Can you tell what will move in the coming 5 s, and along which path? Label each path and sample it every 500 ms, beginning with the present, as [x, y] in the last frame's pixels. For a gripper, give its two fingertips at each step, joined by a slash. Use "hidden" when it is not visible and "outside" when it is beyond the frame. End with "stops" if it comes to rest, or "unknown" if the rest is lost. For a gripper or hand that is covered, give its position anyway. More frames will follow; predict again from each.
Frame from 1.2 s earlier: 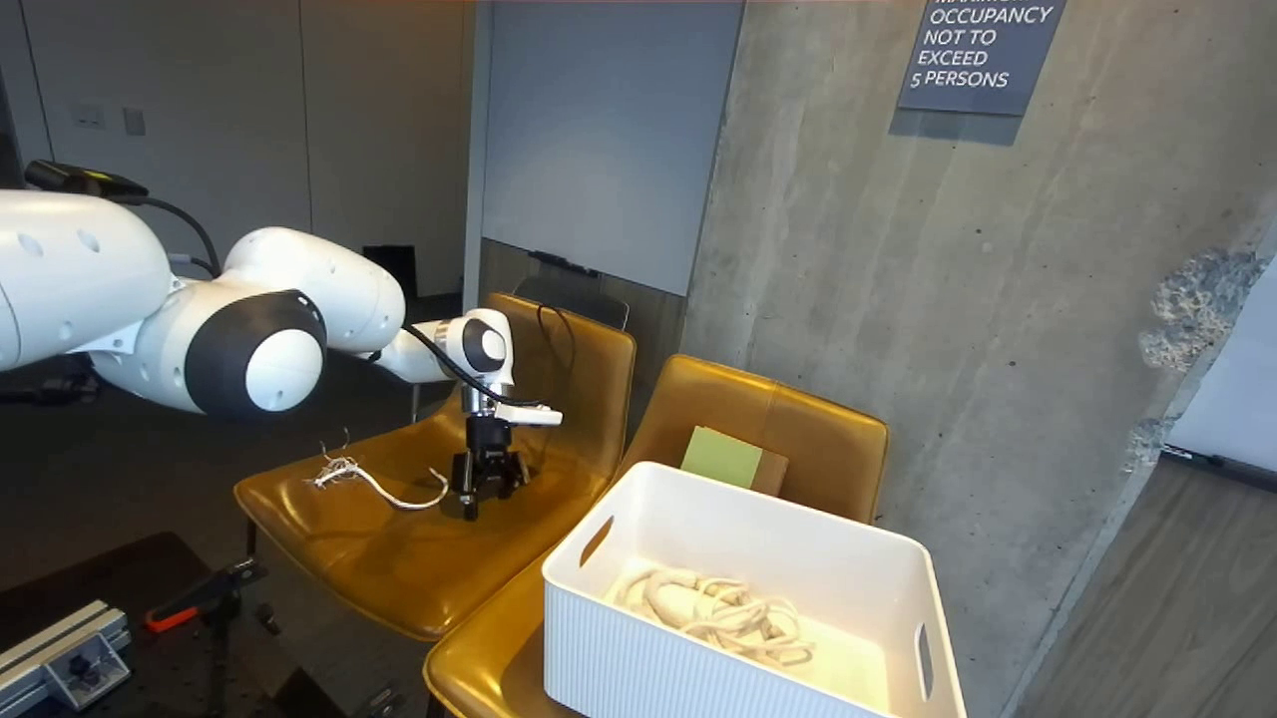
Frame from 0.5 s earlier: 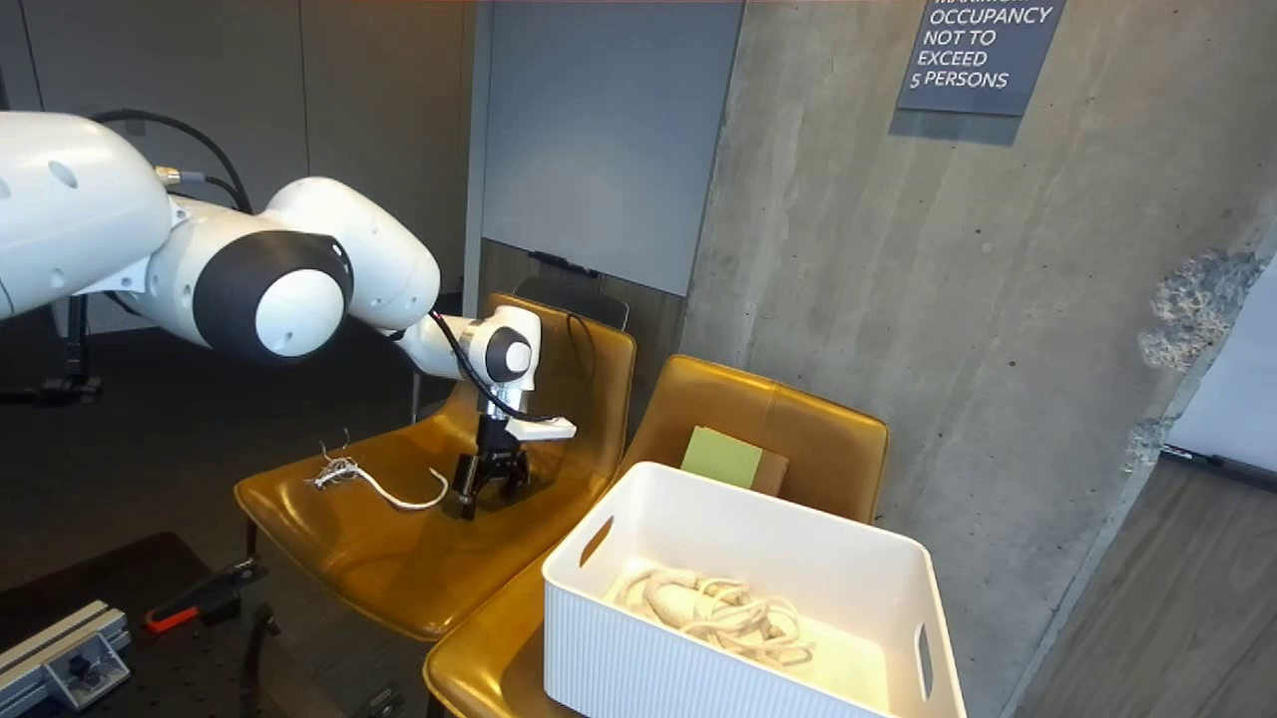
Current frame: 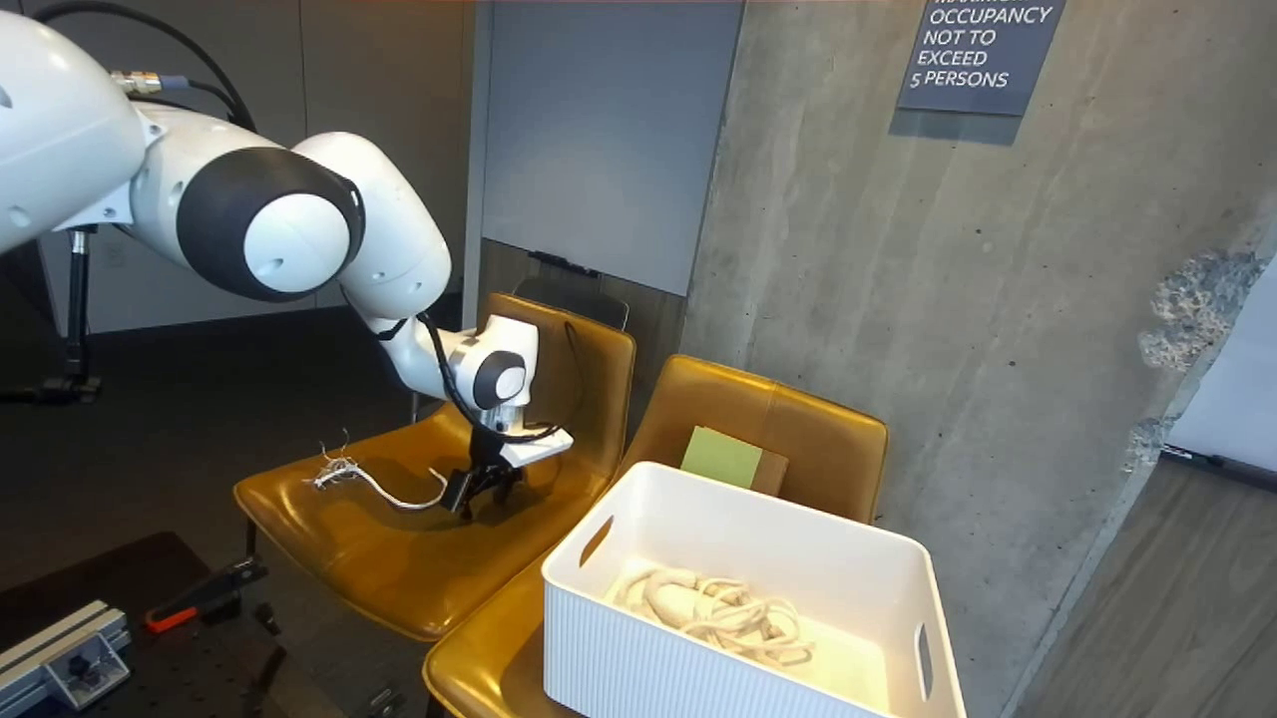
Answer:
short white frayed rope: [375, 481] [375, 481] [375, 481] [375, 481] [373, 480] [362, 470] [355, 456] stops
gripper: [501, 510]/[465, 527] [490, 507]/[456, 535] [455, 514]/[418, 547] [456, 513]/[419, 546] [454, 509]/[415, 538] [406, 504]/[367, 534] [394, 486]/[356, 516] [411, 469]/[377, 501] [403, 481]/[367, 512] [401, 490]/[377, 511] [405, 504]/[402, 506]

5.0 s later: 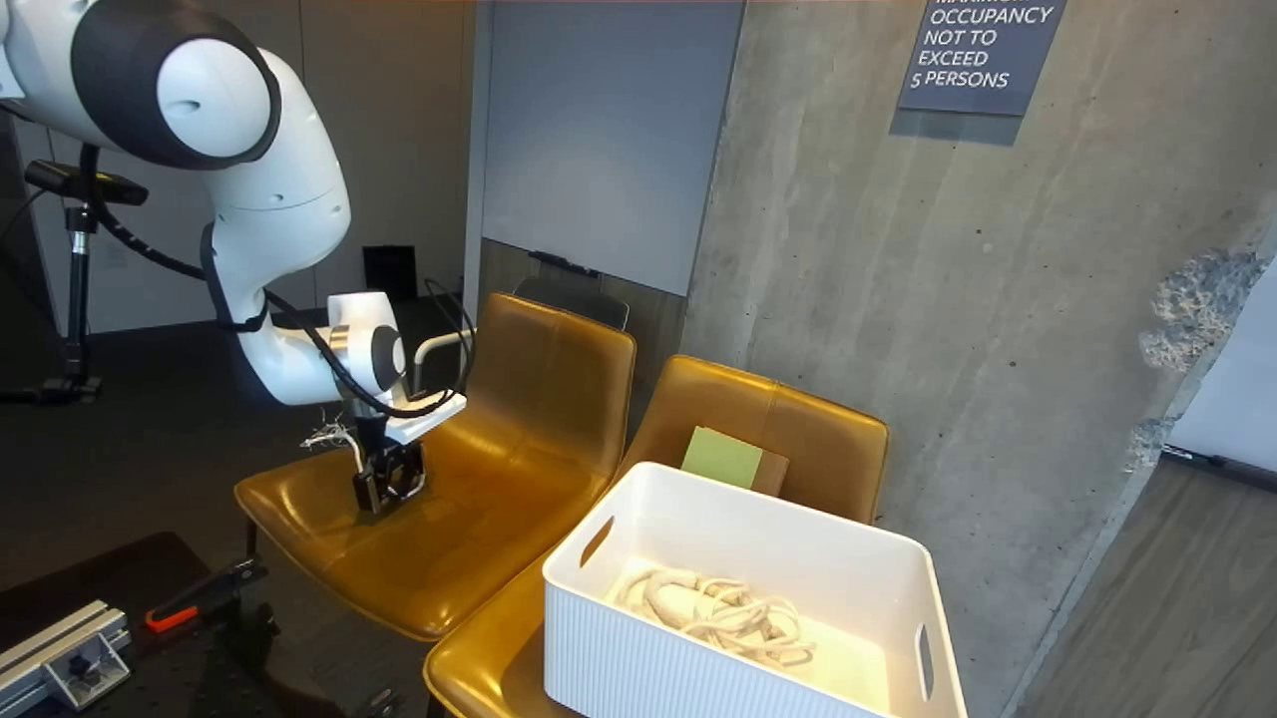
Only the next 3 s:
short white frayed rope: [359, 459] [404, 454] [492, 434] [593, 389] [664, 381] [715, 408] [766, 436]
gripper: [405, 504]/[402, 506] [438, 488]/[438, 488] [531, 428]/[531, 428] [609, 360]/[609, 360] [741, 332]/[741, 332] [784, 353]/[784, 353] [811, 395]/[811, 395]

